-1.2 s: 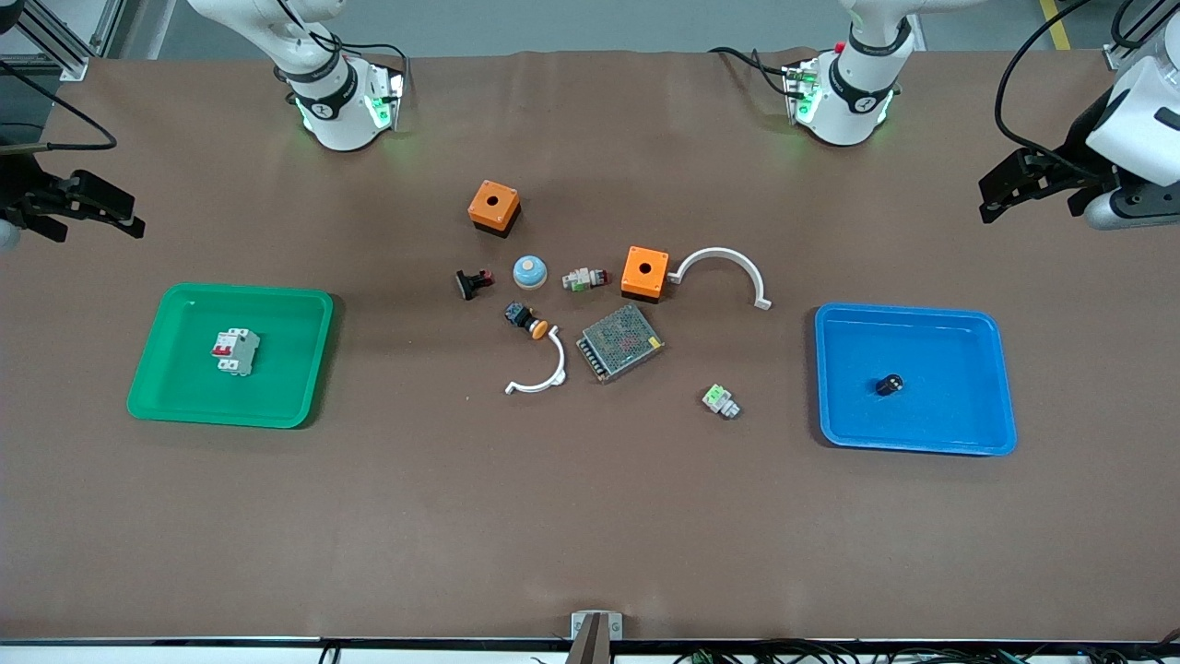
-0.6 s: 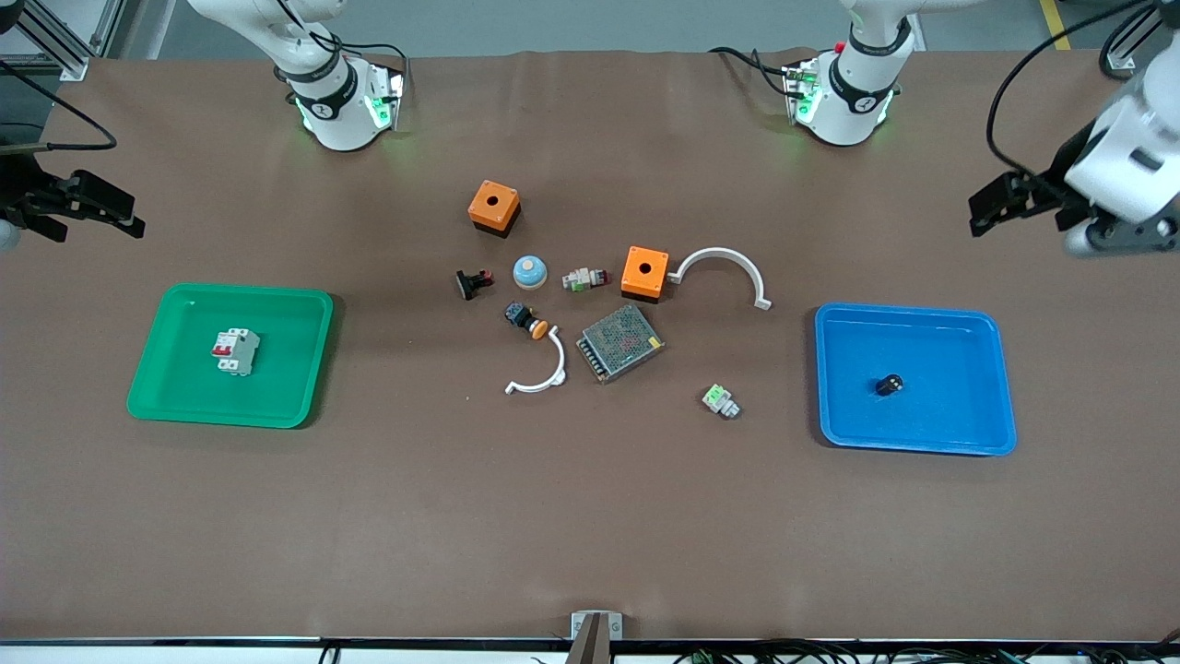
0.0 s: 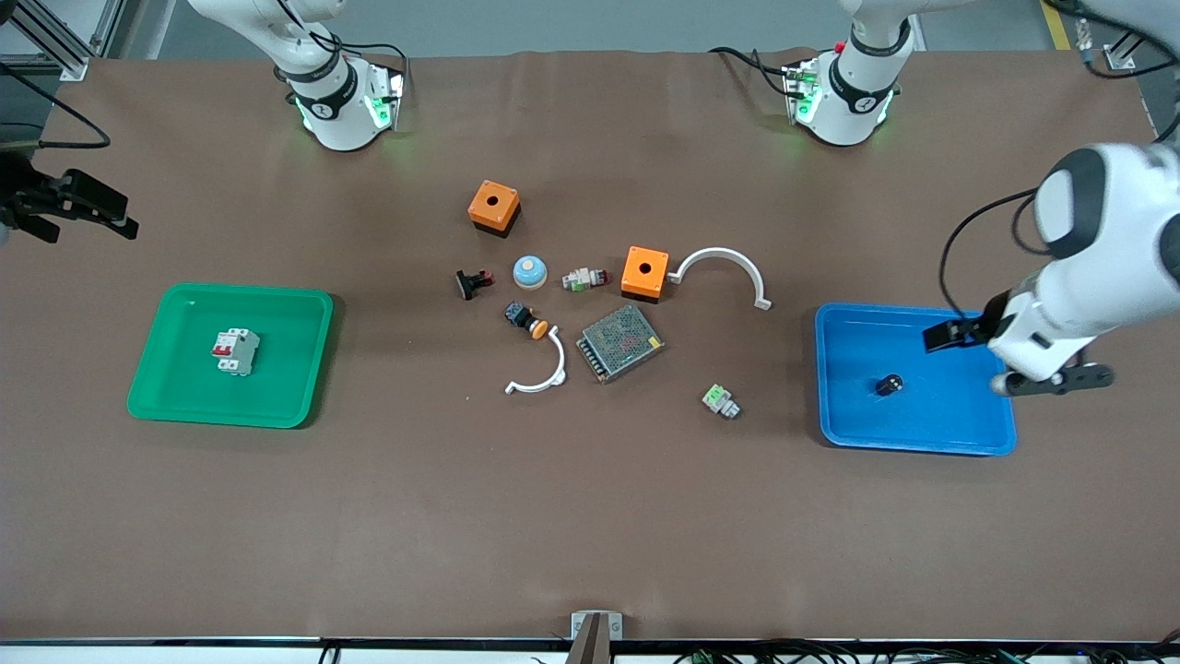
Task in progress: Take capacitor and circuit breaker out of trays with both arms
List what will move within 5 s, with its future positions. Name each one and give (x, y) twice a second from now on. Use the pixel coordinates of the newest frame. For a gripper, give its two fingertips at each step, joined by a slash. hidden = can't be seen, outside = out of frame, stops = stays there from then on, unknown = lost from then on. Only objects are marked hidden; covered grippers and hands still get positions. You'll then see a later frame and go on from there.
white and red circuit breaker: (236, 350) (236, 350) (236, 350) (236, 350) (246, 348) (257, 345) (334, 339) (444, 339) (481, 351) (491, 354) (492, 356)
small black capacitor: (889, 386) (889, 386) (889, 386) (889, 386) (886, 386) (883, 387) (838, 371) (766, 347) (727, 337) stops
robot's left gripper: (931, 346)/(989, 340) (894, 381)/(944, 375) (882, 389)/(921, 385) (880, 388)/(913, 385) (880, 386)/(901, 385) (886, 400)/(904, 398) (832, 377)/(850, 374) (756, 349)/(773, 344) (720, 338)/(735, 332) (714, 342)/(740, 331) (742, 363)/(790, 346)
robot's right gripper: (61, 236)/(134, 233) (87, 322)/(149, 324) (151, 351)/(201, 357) (200, 352)/(246, 356) (215, 353)/(246, 355) (225, 349)/(245, 350) (334, 338)/(355, 338) (444, 338)/(464, 341) (476, 348)/(495, 353) stops

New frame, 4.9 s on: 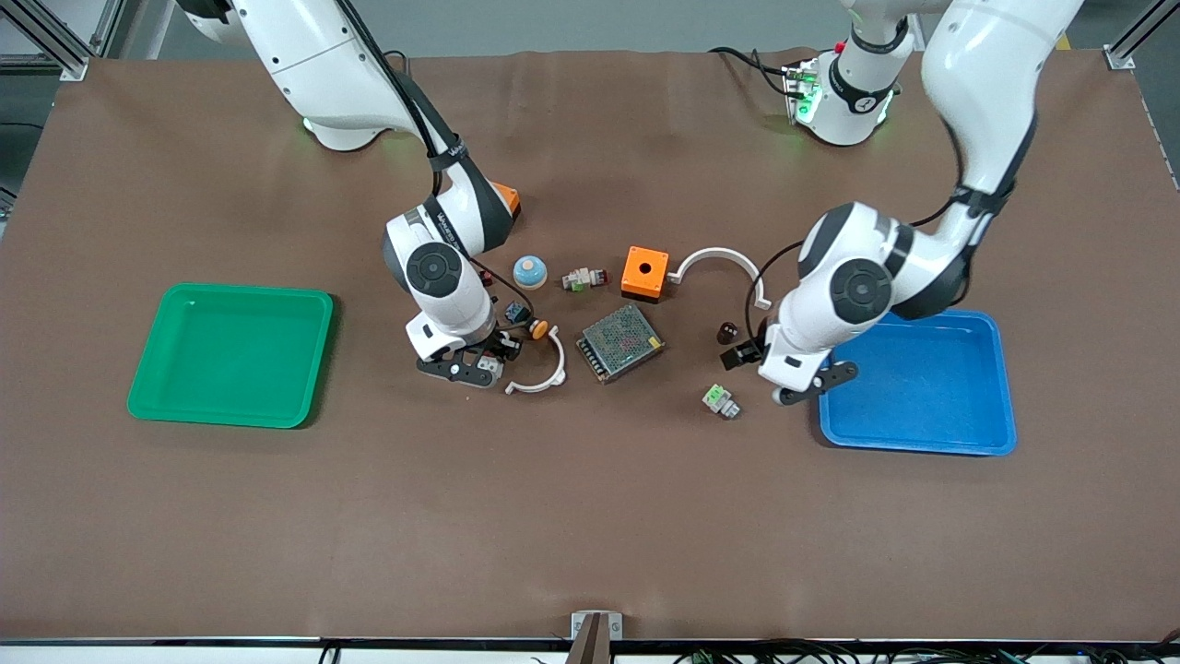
robot's left gripper: (734, 362)/(780, 344) (815, 378)/(878, 370) (909, 361)/(983, 356) (949, 309)/(1028, 304) (1012, 251)/(1090, 245) (1013, 224)/(1092, 219) (1018, 206)/(1099, 201) stops
robot's right gripper: (482, 354)/(501, 359) (458, 359)/(501, 370) (334, 376)/(389, 383) (198, 364)/(257, 364) (102, 350)/(166, 354) (105, 337)/(169, 341) (93, 308)/(161, 311) (98, 278)/(165, 280) (94, 246)/(162, 247) (87, 242)/(155, 243) (75, 232)/(145, 234)

